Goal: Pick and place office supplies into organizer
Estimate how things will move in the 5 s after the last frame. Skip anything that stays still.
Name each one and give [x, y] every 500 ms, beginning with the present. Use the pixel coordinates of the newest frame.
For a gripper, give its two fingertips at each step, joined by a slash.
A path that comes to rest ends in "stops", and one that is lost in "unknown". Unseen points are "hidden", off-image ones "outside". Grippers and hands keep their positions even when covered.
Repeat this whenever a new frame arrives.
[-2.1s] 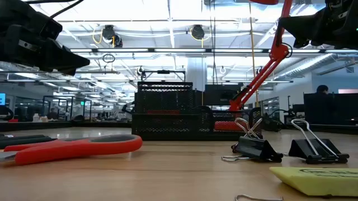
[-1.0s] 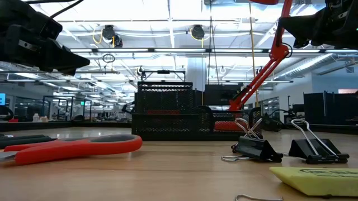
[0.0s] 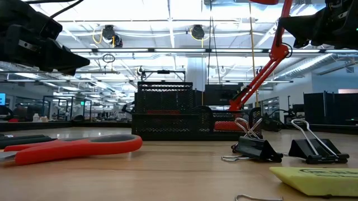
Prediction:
robot's left gripper: [90, 64]/[88, 63] [90, 64]/[88, 63] [90, 64]/[88, 63] [89, 64]/[88, 63] [91, 53]/[90, 52] [84, 23]/[81, 21] outside outside [130, 93]/[131, 78] [126, 111]/[134, 87] [118, 102]/[120, 77]
robot's right gripper: [281, 34]/[281, 34] [281, 34]/[281, 34] [281, 34]/[281, 34] [282, 30]/[282, 30] [284, 23]/[284, 23] [285, 21]/[284, 22] [287, 14]/[287, 14] [287, 14]/[287, 14] [286, 14]/[286, 14] [280, 26]/[280, 27] [281, 25]/[281, 25]

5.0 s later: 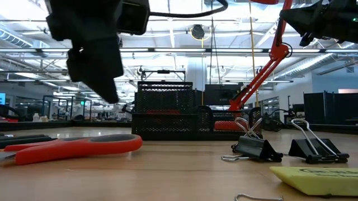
red-handled scissors: [67, 149] [73, 150] [82, 154] [90, 158] [91, 158] [93, 158] [99, 134] [113, 76] [132, 26] [169, 12] [164, 45]
robot's left gripper: [118, 102]/[120, 77] [110, 138]/[109, 125] [106, 167]/[107, 168] [147, 86]/[145, 68] [156, 126]/[144, 120] [159, 138]/[149, 137] [150, 158]/[141, 161] [149, 133]/[145, 133] [176, 17]/[175, 16] outside [167, 17]/[167, 18]

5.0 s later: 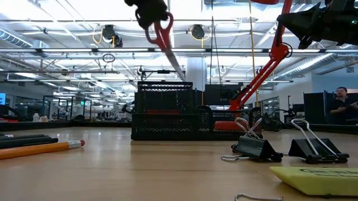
red-handled scissors: [164, 45] [164, 61] [166, 71] [169, 79] [169, 66] [161, 59] [147, 85] stops
robot's left gripper: [167, 17]/[167, 18] [168, 25]/[168, 27] [176, 51]/[176, 53] [178, 51]/[179, 57] [174, 30]/[176, 44] outside outside outside [89, 1]/[88, 0] [71, 26]/[71, 26] [64, 52]/[64, 52]
robot's right gripper: [279, 29]/[279, 30] [279, 30]/[279, 31] [279, 30]/[279, 31] [279, 30]/[279, 31] [279, 30]/[279, 31] [279, 30]/[279, 30] [279, 30]/[279, 30] [278, 32]/[278, 32] stops

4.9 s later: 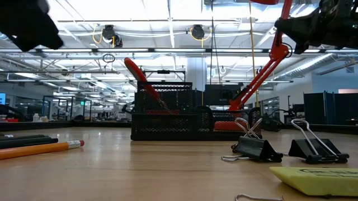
yellow pencil: [37, 149] [37, 149] [37, 149] [39, 150] [43, 151] [43, 151] [46, 151] [86, 127] [177, 103] [241, 130] [241, 137]
black pen: [22, 138] [22, 138] [22, 138] [23, 138] [24, 138] [25, 139] [34, 139] stops
robot's left gripper: [64, 45]/[63, 44] [61, 93]/[58, 83] [72, 121]/[74, 113] [62, 152]/[61, 151] [49, 168]/[34, 175] [43, 180]/[22, 196] [45, 180]/[41, 183] [115, 128]/[113, 128] outside outside [264, 33]/[265, 32]

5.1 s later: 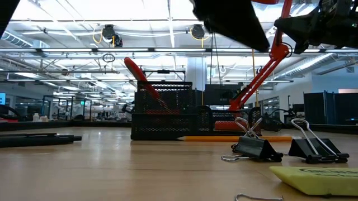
black pen: [37, 139] [37, 139] [37, 139] [37, 139] [37, 139] [37, 139] [41, 139] [50, 140] [80, 77] [155, 1] [165, 26]
robot's left gripper: [265, 48]/[266, 47] [218, 20]/[218, 18] [111, 24]/[111, 23] [70, 97]/[56, 102] [40, 124]/[24, 121] [42, 140]/[29, 143] [39, 154]/[29, 159] [73, 143]/[71, 144] [123, 60]/[123, 59] outside [207, 23]/[208, 22]

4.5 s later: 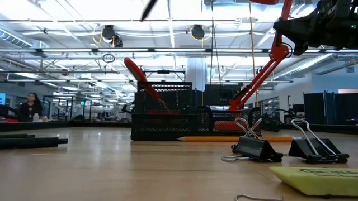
black pen: [155, 1] [165, 26] [174, 51] [184, 77] [189, 77] [181, 86] [172, 97] stops
robot's left gripper: outside [207, 23]/[208, 22] [205, 57]/[207, 57] [193, 66]/[195, 65] [195, 66]/[197, 65] [196, 65]/[199, 64] [188, 41]/[192, 38] outside [63, 90]/[51, 86] [57, 143]/[33, 150] [41, 162]/[23, 170]

